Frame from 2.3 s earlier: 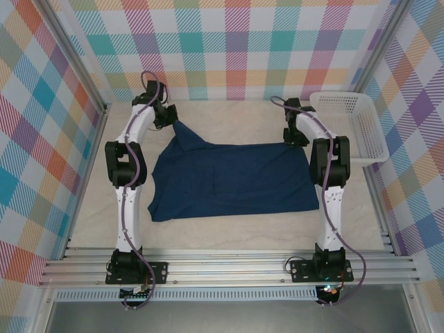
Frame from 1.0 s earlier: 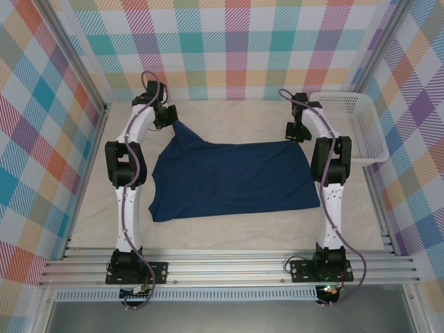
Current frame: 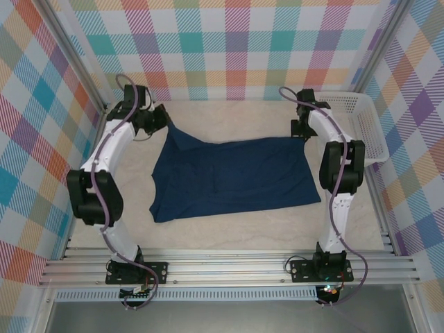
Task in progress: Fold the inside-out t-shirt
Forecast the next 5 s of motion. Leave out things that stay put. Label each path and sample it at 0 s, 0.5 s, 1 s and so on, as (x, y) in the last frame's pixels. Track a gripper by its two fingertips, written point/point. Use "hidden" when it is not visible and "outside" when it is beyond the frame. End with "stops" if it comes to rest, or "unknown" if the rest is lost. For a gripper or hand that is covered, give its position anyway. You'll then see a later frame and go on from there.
navy t-shirt: (229, 176) (231, 183) (232, 186) stops
robot's left gripper: (168, 120)/(168, 120) (166, 148)/(167, 147) (164, 154)/(164, 154) (163, 165)/(163, 165) (164, 176)/(164, 175) (166, 181)/(166, 181) (163, 206)/(170, 201) (164, 174)/(174, 168) (171, 169)/(180, 163) stops
robot's right gripper: (303, 135)/(303, 135) (306, 151)/(306, 151) (309, 154)/(309, 154) (310, 168)/(311, 168) (309, 170)/(310, 170) (308, 171)/(310, 171) (282, 160)/(292, 160) (198, 195)/(205, 194) (194, 195)/(201, 195) (194, 195)/(201, 195) (197, 193)/(198, 193)

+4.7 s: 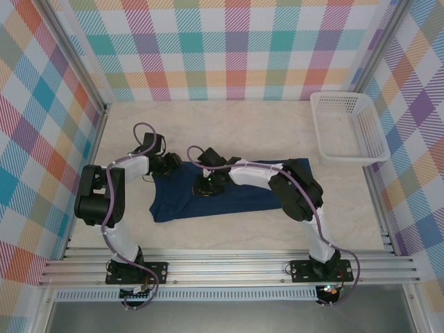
robot's left gripper: (171, 170)/(180, 164) (172, 170)/(180, 164) (172, 168)/(180, 163) (171, 168)/(179, 163) (171, 168)/(180, 163) (171, 167)/(180, 162) (171, 167)/(179, 162) (171, 168)/(179, 163) (170, 166)/(179, 161) (174, 195)/(183, 188) (173, 204)/(183, 198)
robot's right gripper: (196, 193)/(200, 194) (197, 193)/(197, 193) (199, 191)/(199, 191) (204, 196)/(204, 196) (200, 200)/(207, 201) (198, 206)/(205, 206) (195, 202)/(200, 202) (204, 206)/(205, 206) (208, 201)/(215, 201) (197, 177)/(203, 177) (205, 182)/(211, 182)

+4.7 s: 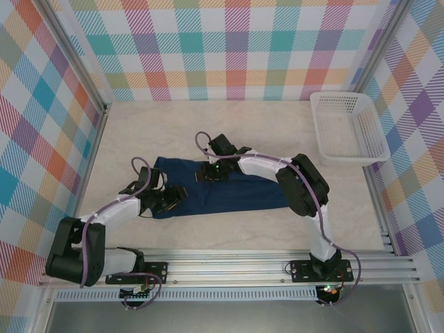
robot's left gripper: (175, 203)/(185, 196) (167, 205)/(178, 199) (154, 185)/(169, 176) (152, 187)/(173, 179) (155, 187)/(172, 183) (160, 187)/(172, 185) (168, 185)/(170, 184) (172, 185)/(172, 185) (163, 188)/(169, 185) (160, 191)/(176, 185) (163, 190)/(176, 188)
robot's right gripper: (198, 179)/(204, 179) (208, 183)/(214, 183) (225, 173)/(234, 171) (223, 182)/(235, 180) (224, 182)/(235, 180) (223, 182)/(234, 181) stops

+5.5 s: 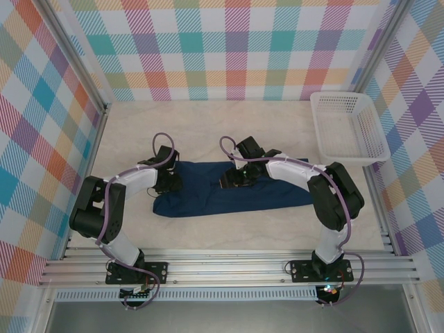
navy t-shirt: (238, 187) (221, 188) (207, 188) (237, 185) (244, 186) (246, 185) (248, 185) stops
robot's left gripper: (173, 188)/(176, 187) (169, 185)/(169, 185) (147, 183)/(147, 183) (206, 173)/(206, 173) (240, 168)/(240, 168) (246, 163)/(246, 163) (253, 168)/(254, 168) (264, 170)/(271, 166) (273, 170)/(283, 167) (223, 170)/(233, 166) (223, 178)/(233, 174)
robot's right gripper: (223, 185)/(234, 184) (227, 183)/(238, 182) (235, 175)/(248, 174) (261, 169)/(274, 170) (269, 178)/(281, 180) (267, 180)/(279, 182) (267, 179)/(279, 182) (279, 172)/(292, 175) (293, 170)/(306, 175) (248, 188)/(267, 186) (259, 185)/(270, 182)

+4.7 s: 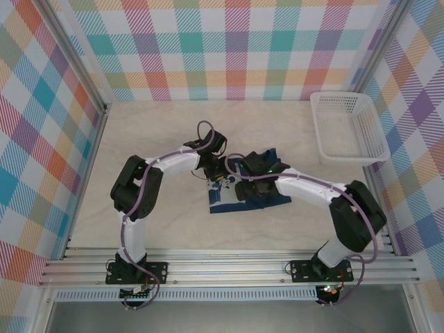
navy t-shirt: (249, 182) (249, 182) (249, 182) (249, 182) (249, 182) (249, 182) (249, 182) (249, 182) (245, 184) (233, 193) (233, 193)
robot's left gripper: (223, 176)/(232, 172) (223, 178)/(233, 174) (223, 178)/(233, 175) (223, 178)/(233, 175) (223, 178)/(233, 175) (223, 178)/(233, 175) (223, 178)/(233, 175) (220, 176)/(231, 173) (223, 197)/(233, 197) (220, 194)/(234, 196) (220, 174)/(232, 173)
robot's right gripper: (242, 192)/(261, 188) (286, 183)/(298, 183) (268, 178)/(286, 179) (262, 182)/(280, 183) (265, 181)/(281, 184) (275, 186)/(281, 188) (288, 190)/(299, 196) (270, 189)/(281, 192) (266, 178)/(276, 180) (246, 157)/(258, 158) (258, 166)/(267, 168)

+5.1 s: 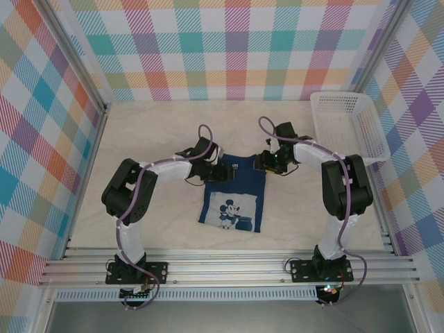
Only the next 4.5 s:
navy t-shirt: (233, 193) (232, 193) (231, 194) (230, 195) (230, 195) (230, 196) (230, 187) (230, 182) (231, 177) (238, 183)
robot's left gripper: (219, 178)/(231, 177) (208, 182)/(222, 181) (186, 167)/(201, 163) (195, 171)/(208, 167) (204, 171)/(213, 168) (209, 170)/(211, 170) (212, 161)/(213, 161) (206, 96)/(207, 96) (212, 174)/(212, 174) (222, 180)/(222, 180)
robot's right gripper: (256, 168)/(265, 170) (253, 160)/(264, 161) (245, 158)/(260, 159) (240, 164)/(253, 164) (239, 166)/(249, 166) (236, 170)/(241, 170) (239, 161)/(240, 161) (235, 98)/(236, 97) (244, 168)/(245, 168) (251, 174)/(252, 174)

